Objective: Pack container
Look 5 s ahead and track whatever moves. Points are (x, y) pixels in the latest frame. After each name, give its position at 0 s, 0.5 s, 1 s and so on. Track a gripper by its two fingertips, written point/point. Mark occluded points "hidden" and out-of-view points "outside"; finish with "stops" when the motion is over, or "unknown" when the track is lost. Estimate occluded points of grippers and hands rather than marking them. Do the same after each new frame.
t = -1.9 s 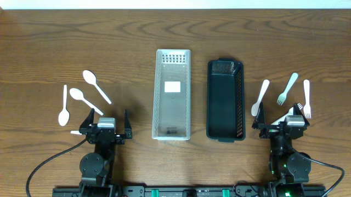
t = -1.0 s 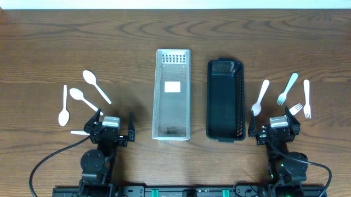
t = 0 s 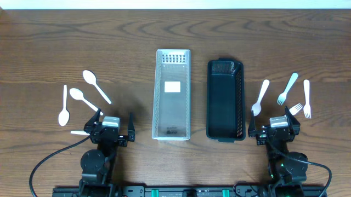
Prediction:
black plastic basket: (225, 100) (225, 100) (225, 100) (225, 100) (225, 100) (225, 100) (225, 100) (225, 100) (223, 100) (218, 100) (216, 99)
robot's left gripper: (100, 110)/(130, 114) (100, 110)/(130, 114) (100, 110)/(129, 114) (101, 110)/(130, 112) (100, 103)/(129, 102) (113, 107)/(134, 106) (129, 102)/(130, 102) (139, 100)/(139, 100) (145, 104)/(145, 104) (152, 105)/(153, 105) (156, 105)/(157, 105)
robot's right gripper: (253, 111)/(284, 107) (253, 111)/(284, 107) (252, 110)/(280, 109) (257, 105)/(285, 107) (256, 95)/(285, 99) (256, 98)/(273, 100) (249, 105)/(260, 107) (245, 104)/(254, 106) (242, 104)/(248, 105) (237, 103)/(244, 104) (237, 103)/(243, 104)

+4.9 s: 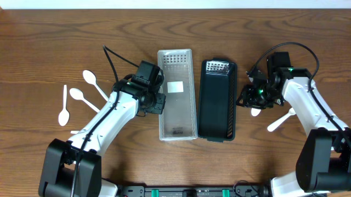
robot's left gripper: (156, 105)/(157, 105) (157, 105)/(157, 105) (155, 104)/(156, 104) (148, 99)/(155, 101) (105, 91)/(134, 92) (88, 105)/(118, 99) stops
robot's right gripper: (237, 103)/(243, 104) (235, 98)/(242, 99) (230, 99)/(238, 99) (240, 98)/(250, 99) (261, 72)/(289, 81) (252, 93)/(276, 105) (247, 101)/(270, 112) (245, 100)/(266, 110) (248, 102)/(262, 109) (251, 103)/(260, 108) (252, 104)/(259, 108)

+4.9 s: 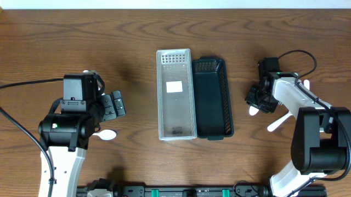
white plastic spoon: (259, 98) (259, 99) (257, 84) (242, 100) (232, 119) stops
robot's right gripper: (252, 104)/(259, 108) (252, 104)/(259, 107) (252, 89)/(260, 92) (224, 87)/(224, 87) (219, 89)/(219, 89) (228, 85)/(231, 85) (246, 88)/(261, 90) (244, 104)/(258, 106) (242, 112)/(247, 113) (232, 112)/(235, 113) (227, 110)/(230, 110)

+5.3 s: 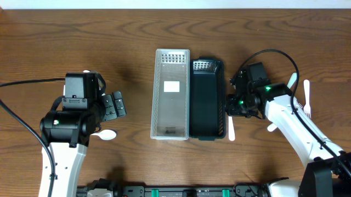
robot's right gripper: (226, 109)/(229, 109) (227, 107)/(236, 107) (229, 106)/(243, 107) (227, 105)/(240, 106) (225, 106)/(238, 107) (225, 105)/(238, 106) (225, 104)/(239, 105) (226, 106)/(240, 107) (229, 106)/(238, 108) (230, 106)/(237, 108) (233, 108)/(241, 110)

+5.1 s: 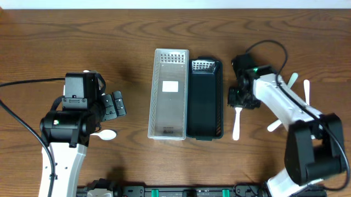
white plastic spoon: (237, 118) (221, 102) (211, 105) (210, 109) stops
mint green plastic fork: (287, 89) (287, 89) (287, 89) (287, 89) (287, 89) (287, 89) (287, 89) (287, 89) (287, 89) (286, 87) (278, 86)
robot's right gripper: (235, 103)/(243, 104) (217, 85)/(225, 86) (207, 92)/(215, 93) (203, 94)/(216, 94) (210, 66)/(228, 66) (286, 52)/(306, 63) (279, 86)/(296, 96) (276, 88)/(293, 97) (276, 88)/(288, 94) (278, 89)/(284, 92) (281, 93)/(283, 94)

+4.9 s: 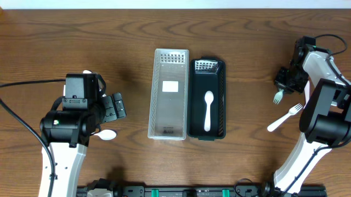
mint green plastic fork: (284, 88) (253, 79) (222, 71) (209, 90) (203, 95) stops
robot's right gripper: (281, 91)/(283, 92) (272, 78)/(274, 79) (220, 75)/(222, 75) (205, 93)/(213, 93) (216, 59)/(237, 64) (324, 64)/(345, 89) (297, 96)/(314, 116) (288, 103)/(303, 121) (284, 107)/(298, 123) (286, 111)/(296, 122) (287, 114)/(293, 121)

